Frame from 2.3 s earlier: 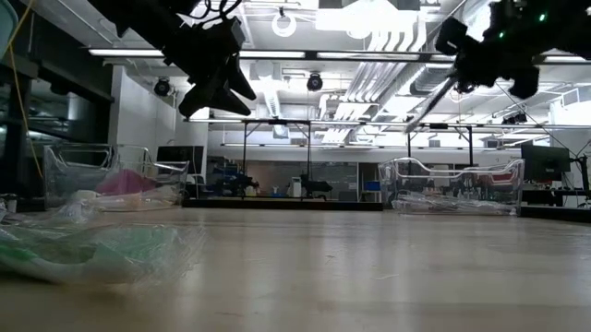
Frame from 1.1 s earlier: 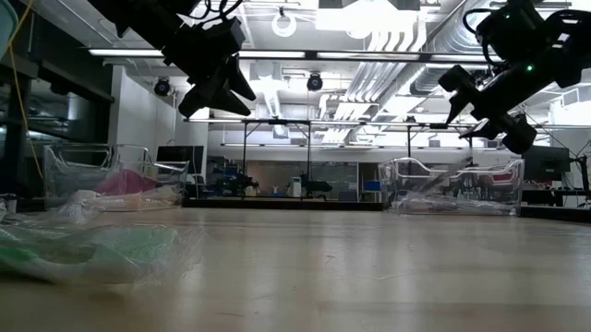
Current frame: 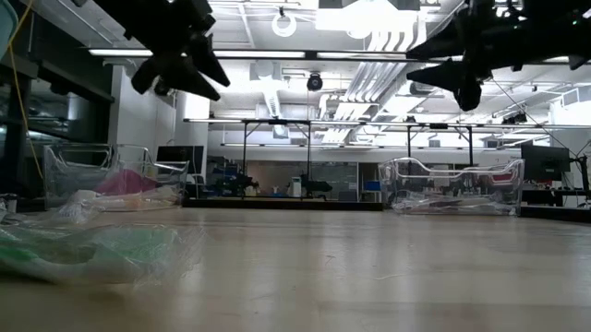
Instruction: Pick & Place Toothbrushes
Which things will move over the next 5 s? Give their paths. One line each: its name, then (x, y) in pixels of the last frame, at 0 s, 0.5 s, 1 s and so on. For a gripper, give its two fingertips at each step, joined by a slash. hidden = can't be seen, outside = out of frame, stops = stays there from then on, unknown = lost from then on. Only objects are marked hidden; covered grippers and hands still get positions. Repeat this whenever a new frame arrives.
wrapped purple toothbrush: (44, 217) (44, 217) (44, 217) (44, 217) (44, 217) (44, 217) (49, 218) (81, 202) (173, 125) (273, 60) (317, 49)
robot's left gripper: (229, 85)/(220, 98) (218, 96)/(200, 104) (155, 139)/(132, 136) (71, 164)/(34, 152) (14, 187)/outside outside outside (17, 212)/(14, 213) (134, 151)/(133, 152) (269, 86)/(268, 87) (313, 68)/(313, 68)
robot's right gripper: (405, 57)/(406, 75) (425, 32)/(420, 53) (427, 57)/(419, 70) (437, 101)/(425, 111) (430, 78)/(419, 92) (432, 67)/(420, 83) (431, 68)/(419, 84) (432, 68)/(420, 84) (431, 68)/(420, 84) (415, 79)/(404, 91) (370, 37)/(370, 42)

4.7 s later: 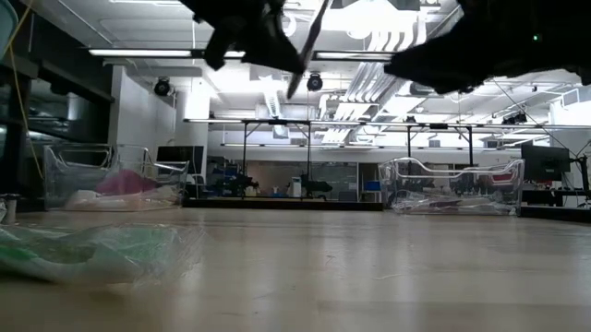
wrapped purple toothbrush: (309, 44) (322, 52) (335, 65) (348, 80) (370, 95) (404, 113) (438, 130) (458, 157) (459, 175) (452, 189) (447, 201)
robot's left gripper: (301, 70)/(301, 71) (316, 72)/(316, 73) (322, 90)/(321, 91) (319, 97)/(315, 104) (278, 112)/(269, 130) (295, 121)/(287, 131) (297, 109)/(287, 117) (266, 65)/(253, 72) (233, 44)/(222, 52) (233, 48)/(221, 56) (229, 71)/(216, 76)
robot's right gripper: (392, 64)/(385, 72) (347, 31)/(349, 36) (316, 31)/(319, 36) (323, 42)/(323, 43) (369, 62)/(370, 62) (402, 75)/(402, 74) (422, 120)/(423, 119) (440, 162)/(440, 162) (442, 167)/(442, 164) (435, 155)/(440, 149) (425, 110)/(427, 119)

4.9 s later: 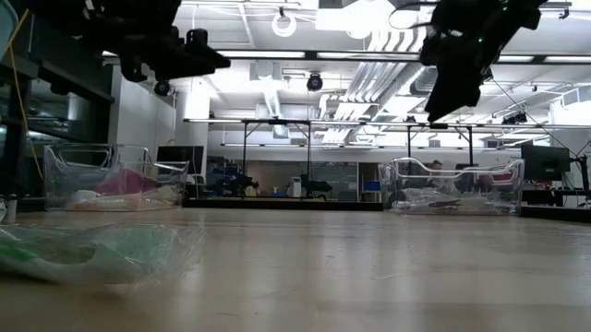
teal plastic basket: (5, 28) (5, 28) (5, 28) (5, 28) (5, 28) (5, 28) (5, 28) (5, 28) hidden hidden (15, 116)
robot's left gripper: (229, 64)/(215, 70) (234, 89)/(223, 89) (241, 121)/(215, 119) (213, 125)/(167, 117) (197, 179)/(154, 167) (216, 180)/(187, 153) (227, 153)/(195, 122) (222, 175)/(180, 151) (170, 208)/(104, 195) (139, 225)/(69, 226) (144, 233)/(85, 241)
robot's right gripper: (426, 114)/(429, 123) (406, 103)/(401, 115) (428, 101)/(414, 109) (435, 94)/(419, 102) (433, 92)/(419, 101) (438, 92)/(422, 102) (459, 84)/(437, 97) (532, 75)/(490, 96) outside/(547, 96) outside/(561, 92) outside/(555, 93)

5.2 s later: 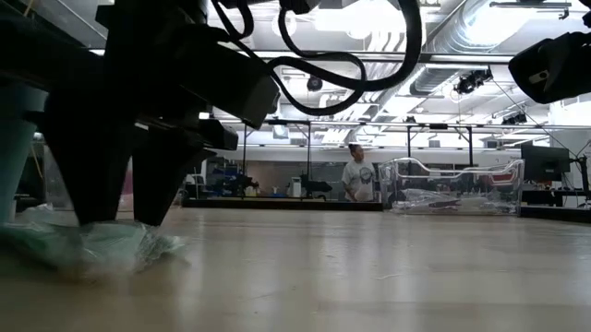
wrapped green toothbrush: (98, 234) (142, 218) (187, 202) (229, 194) (272, 188) (344, 153) (368, 98) (348, 103) (359, 86) (383, 55) (386, 49)
wrapped green and white toothbrush: (72, 249) (80, 246) (89, 242) (92, 241) stops
robot's left gripper: (142, 237)/(97, 244) (127, 240)/(124, 240) (210, 211)/(208, 212) (246, 193)/(243, 193) (296, 183)/(294, 184) (372, 136)/(371, 138) (385, 86)/(385, 88) (362, 103)/(361, 104) (374, 61)/(373, 62) (392, 16)/(392, 16) (394, 10)/(394, 10)
robot's right gripper: outside/(555, 93) outside/(555, 93) outside/(555, 93) outside/(555, 93) outside/(548, 94) (547, 76)/(509, 92) (501, 91)/(481, 99) (492, 97)/(476, 111) (456, 91)/(450, 102) (416, 64)/(411, 76) (402, 55)/(394, 67)

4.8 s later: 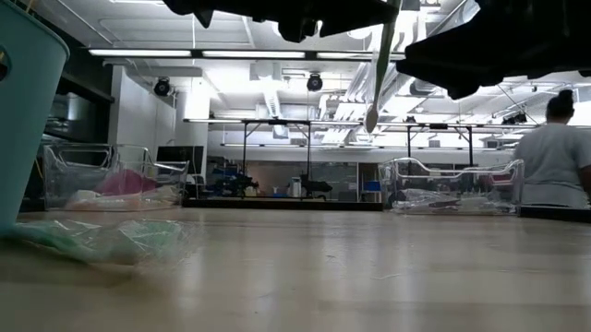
wrapped green toothbrush: (385, 50) (387, 47) (389, 44) (391, 42) (392, 61) (446, 80) (559, 30) hidden hidden hidden hidden
robot's left gripper: (393, 11)/(393, 11) (394, 7)/(394, 7) (396, 3)/(396, 3) outside (392, 6)/(392, 15) (332, 52)/(323, 67) (317, 75)/(307, 86) stops
robot's right gripper: (405, 53)/(397, 65) (401, 55)/(393, 66) (384, 53)/(379, 60) (380, 53)/(378, 55) (381, 71)/(381, 72) (434, 87)/(434, 88) outside outside outside outside outside

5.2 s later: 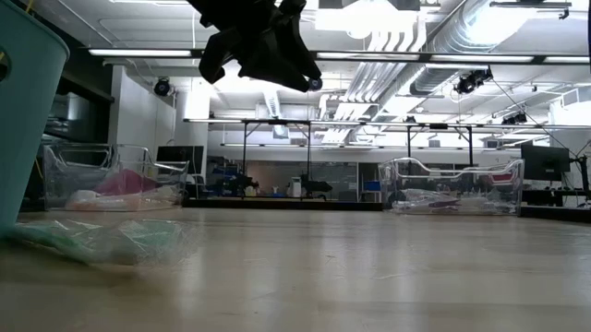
wrapped green and white toothbrush: (94, 241) (94, 241) (94, 241) (94, 241) (94, 241) (94, 241) (94, 241) (94, 241) (94, 241) (104, 240) (157, 231)
robot's left gripper: (317, 75)/(308, 86) (316, 76)/(307, 87) (316, 76)/(307, 86) (318, 75)/(309, 85) (315, 78)/(308, 85) (254, 102)/(226, 104) (315, 97)/(270, 75) (247, 162)/(175, 135) (222, 185)/(131, 167) (203, 249)/(103, 253) (184, 248)/(179, 248)

